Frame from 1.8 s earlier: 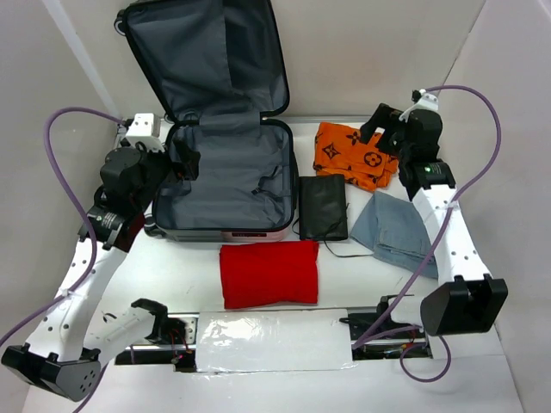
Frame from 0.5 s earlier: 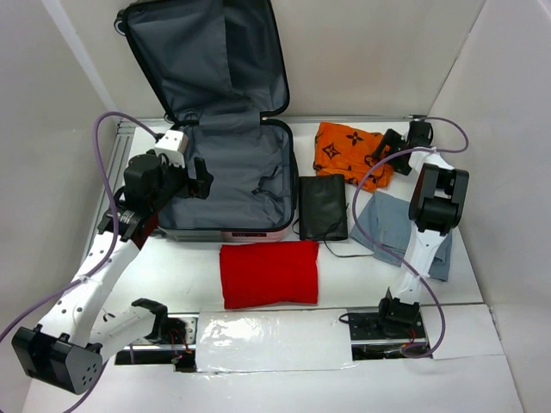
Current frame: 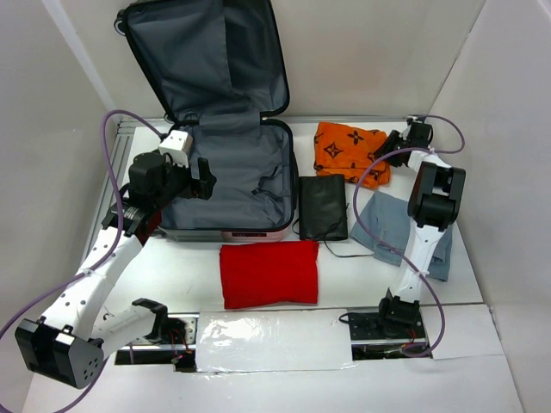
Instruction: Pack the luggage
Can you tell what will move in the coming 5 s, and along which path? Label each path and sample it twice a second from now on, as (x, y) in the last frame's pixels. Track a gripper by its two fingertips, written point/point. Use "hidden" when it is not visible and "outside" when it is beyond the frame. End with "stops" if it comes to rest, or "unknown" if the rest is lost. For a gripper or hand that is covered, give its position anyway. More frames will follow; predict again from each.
orange patterned towel: (351, 154) (345, 152) (352, 131) (296, 98) (229, 127) (201, 142) (207, 152) (221, 164) (231, 165) stops
robot's left gripper: (187, 172)/(215, 177) (191, 169)/(219, 176) (207, 163)/(231, 169) (222, 150)/(244, 152) (149, 142)/(176, 130) (129, 156)/(157, 141) (135, 160)/(163, 146) (143, 162)/(170, 149) (149, 163)/(177, 151) (165, 160)/(193, 153) (188, 200)/(211, 197)
robot's right gripper: (374, 155)/(380, 159) (370, 150)/(372, 152) (362, 110)/(364, 111) (314, 62)/(316, 62) (218, 100)/(220, 100) (203, 114)/(205, 115) (213, 132)/(215, 133) (244, 145)/(246, 146) (247, 151)/(264, 156) (250, 112)/(275, 113) (311, 181)/(337, 185)

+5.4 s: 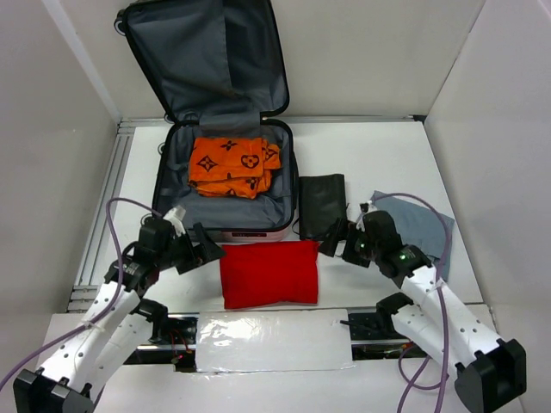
folded red cloth: (269, 274) (269, 274) (269, 274) (266, 277) (255, 240) (241, 186) (231, 156) (226, 145) (228, 150) (228, 153) (230, 156)
robot's left gripper: (205, 262)/(225, 253) (219, 282)/(240, 274) (223, 274)/(240, 267) (229, 270)/(229, 270) (228, 256)/(229, 256) (208, 177)/(208, 177) (182, 136)/(183, 136) (187, 144)/(188, 144) (191, 146)/(191, 145) (191, 145)/(191, 145) (189, 155)/(193, 154)
robot's right gripper: (319, 248)/(341, 256) (308, 265)/(328, 271) (302, 265)/(313, 268) (303, 270)/(303, 270) (291, 258)/(291, 258) (270, 167)/(270, 167) (256, 133)/(256, 133) (260, 130)/(260, 130) (264, 137)/(264, 137) (265, 144)/(265, 144) (262, 144)/(272, 145)

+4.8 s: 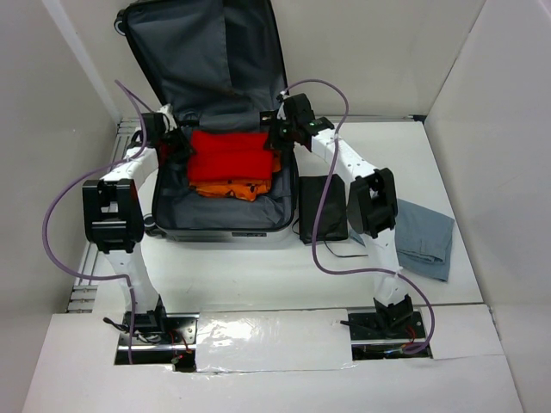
folded blue jeans: (403, 233) (403, 233) (403, 233) (403, 233) (403, 233) (402, 234) (400, 232) (395, 227) (380, 215) (355, 199) (342, 195)
robot's left gripper: (193, 152)/(193, 152) (173, 150)/(190, 144) (204, 121)/(225, 122) (230, 149)/(251, 154) (223, 158)/(244, 163) (219, 162)/(241, 166) (217, 164)/(239, 168) (216, 166)/(237, 170) (217, 168)/(238, 172) (231, 165)/(251, 166) (271, 180)/(293, 174)
robot's right gripper: (266, 147)/(267, 147) (269, 138)/(291, 139) (356, 128)/(384, 138) (384, 191)/(407, 208) (365, 205)/(391, 217) (362, 209)/(388, 218) (377, 216)/(377, 216) (374, 193)/(374, 193) (364, 187)/(364, 187) (330, 178)/(330, 178) (316, 183)/(316, 183)

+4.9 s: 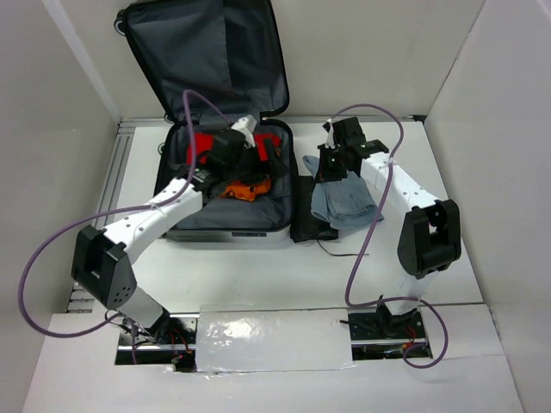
folded blue jeans: (343, 194) (340, 199) (340, 201) (339, 202) (337, 204) (317, 194) (309, 189) (305, 190) (307, 189) (312, 175) (308, 187)
black drawstring pouch: (315, 207) (314, 208) (314, 208) (314, 208) (314, 208) (314, 208) (314, 208) (314, 208) (317, 207) (328, 190) (323, 205)
robot's left gripper: (265, 173)/(287, 169) (285, 185)/(307, 175) (294, 183)/(314, 169) (299, 185)/(315, 172) (311, 181)/(311, 181) (285, 171)/(286, 171) (275, 167)/(276, 167) (275, 168)/(275, 168) (275, 168)/(276, 168) (275, 156)/(275, 156) (274, 164)/(274, 164)
robot's right gripper: (317, 180)/(317, 180) (315, 186)/(315, 186) (315, 191)/(315, 191) (313, 191)/(313, 191) (311, 196)/(311, 196) (321, 177)/(342, 178) (330, 174)/(349, 178) (325, 188)/(340, 193) (333, 189)/(335, 190) (343, 167)/(345, 168) (338, 183)/(342, 185)

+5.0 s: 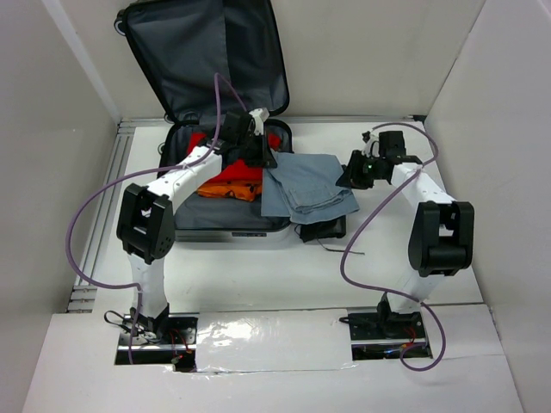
folded blue jeans: (308, 187) (301, 191) (300, 191) (300, 191) (299, 191) (298, 192) (294, 175) (247, 154) (227, 159) (223, 155) (225, 155)
robot's left gripper: (274, 164)/(274, 164) (274, 166)/(274, 166) (274, 167)/(274, 167) (274, 167)/(274, 167) (274, 168)/(274, 168) (274, 170)/(274, 170) (263, 154)/(263, 154) (210, 132)/(210, 132) (190, 143)/(191, 142) (192, 137)/(192, 137) (201, 130)/(202, 129)
robot's right gripper: (338, 183)/(342, 185) (336, 202)/(347, 206) (340, 181)/(357, 187) (329, 204)/(343, 210) (326, 208)/(339, 215) (330, 212)/(330, 212) (331, 175)/(331, 175) (283, 150)/(283, 150) (258, 164)/(258, 164) (261, 160)/(261, 160) (266, 166)/(267, 166)

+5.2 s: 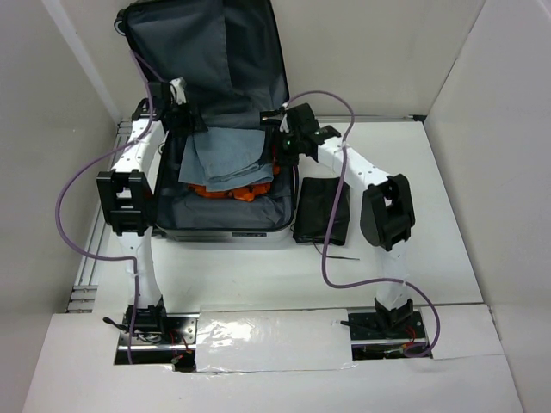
black drawstring pouch: (323, 210) (323, 210) (323, 210) (324, 209) (329, 200) (334, 191) (336, 176) (290, 143) (226, 155) (219, 163) (226, 174)
robot's left gripper: (191, 132)/(206, 129) (159, 95)/(184, 91) (161, 149)/(186, 145) (156, 150)/(182, 148) (160, 155)/(186, 152) (160, 155)/(185, 152) (160, 156)/(185, 153) (148, 155)/(173, 149) (143, 171)/(167, 161) (136, 170)/(161, 159) (132, 169)/(157, 158)
robot's right gripper: (260, 162)/(276, 163) (295, 129)/(320, 133) (340, 208)/(362, 221) (334, 208)/(351, 219) (317, 202)/(331, 211) (305, 202)/(307, 203) (334, 176)/(337, 177) (270, 132)/(272, 130) (221, 158)/(223, 155) (211, 165)/(213, 163) (227, 195)/(229, 192)

